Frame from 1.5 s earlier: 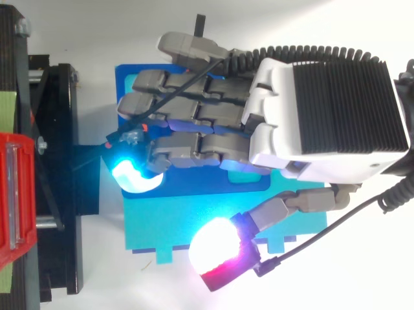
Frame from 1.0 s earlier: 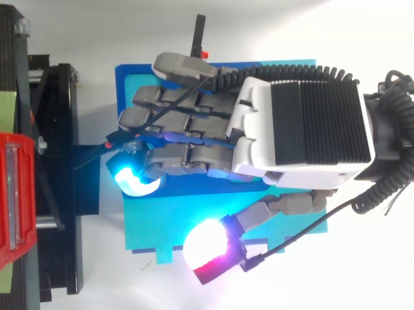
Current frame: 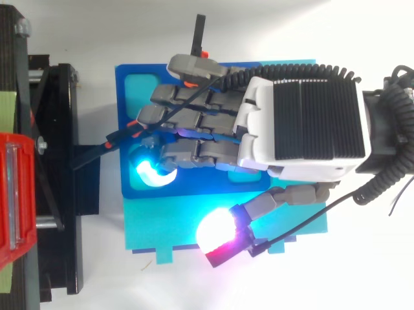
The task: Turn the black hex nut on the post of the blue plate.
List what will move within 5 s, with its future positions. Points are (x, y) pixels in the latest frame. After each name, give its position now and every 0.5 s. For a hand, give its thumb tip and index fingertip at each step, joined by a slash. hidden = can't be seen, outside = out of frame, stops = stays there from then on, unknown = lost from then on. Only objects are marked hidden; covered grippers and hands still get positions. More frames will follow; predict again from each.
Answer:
five-fingered robot hand: (210, 236)/(157, 176) (216, 220)/(159, 163) (221, 205)/(161, 150) (226, 185)/(164, 134) (235, 167)/(169, 117) (244, 150)/(175, 101) (248, 136)/(179, 88) (223, 194)/(148, 132) (215, 236)/(147, 174) (222, 235)/(159, 175) (225, 216)/(166, 159)

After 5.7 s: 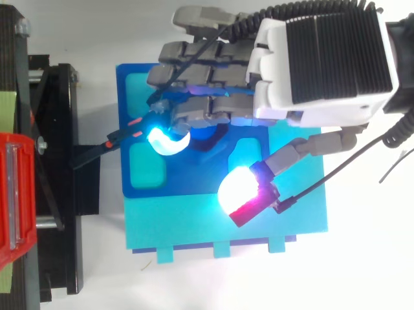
five-fingered robot hand: (232, 195)/(169, 144) (244, 173)/(175, 125) (257, 147)/(182, 98) (263, 133)/(195, 87) (239, 170)/(169, 113) (211, 225)/(147, 161) (201, 240)/(144, 180) (205, 231)/(150, 173) (209, 223)/(156, 167) (215, 214)/(161, 161) (221, 205)/(164, 156)

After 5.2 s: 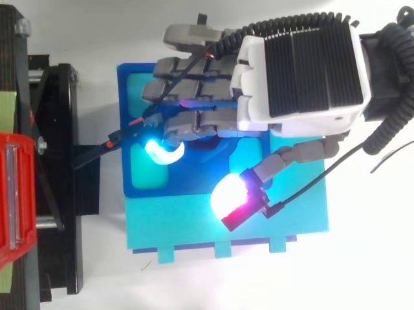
five-fingered robot hand: (224, 201)/(166, 154) (228, 190)/(166, 148) (234, 175)/(165, 137) (239, 163)/(168, 124) (244, 154)/(173, 112) (248, 145)/(178, 100) (232, 174)/(166, 122) (211, 212)/(150, 152) (206, 227)/(148, 166) (211, 227)/(156, 169) (215, 223)/(162, 168)

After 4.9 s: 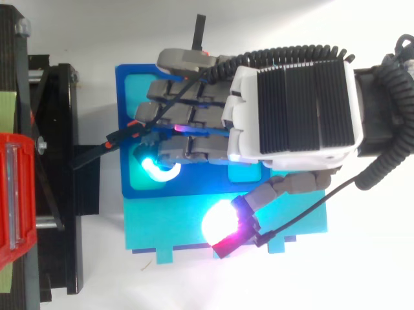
five-fingered robot hand: (215, 227)/(162, 171) (218, 208)/(162, 154) (221, 190)/(162, 137) (230, 168)/(168, 119) (246, 143)/(182, 97) (253, 123)/(184, 77) (215, 176)/(154, 117) (195, 225)/(148, 160) (208, 218)/(153, 161) (218, 207)/(157, 155) (223, 188)/(160, 138)

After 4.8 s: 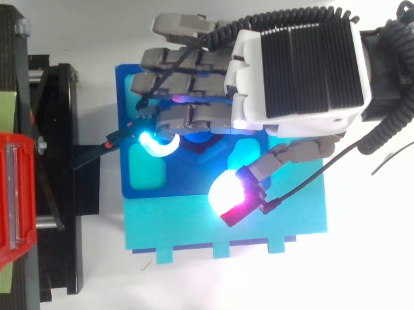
five-fingered robot hand: (222, 196)/(160, 146) (226, 176)/(160, 127) (232, 165)/(164, 114) (238, 154)/(168, 101) (225, 174)/(154, 111) (212, 210)/(145, 139) (206, 234)/(145, 162) (206, 234)/(148, 162) (213, 221)/(153, 153) (220, 207)/(157, 141) (228, 192)/(161, 129)

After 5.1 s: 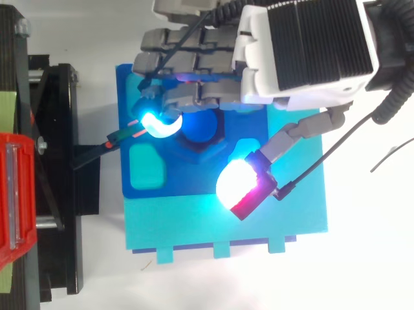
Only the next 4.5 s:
five-fingered robot hand: (230, 189)/(162, 127) (239, 170)/(167, 111) (235, 185)/(165, 115) (209, 226)/(146, 148) (204, 231)/(139, 179) (202, 218)/(140, 179) (204, 199)/(145, 164) (206, 183)/(149, 152) (205, 171)/(151, 149) (206, 171)/(151, 149)

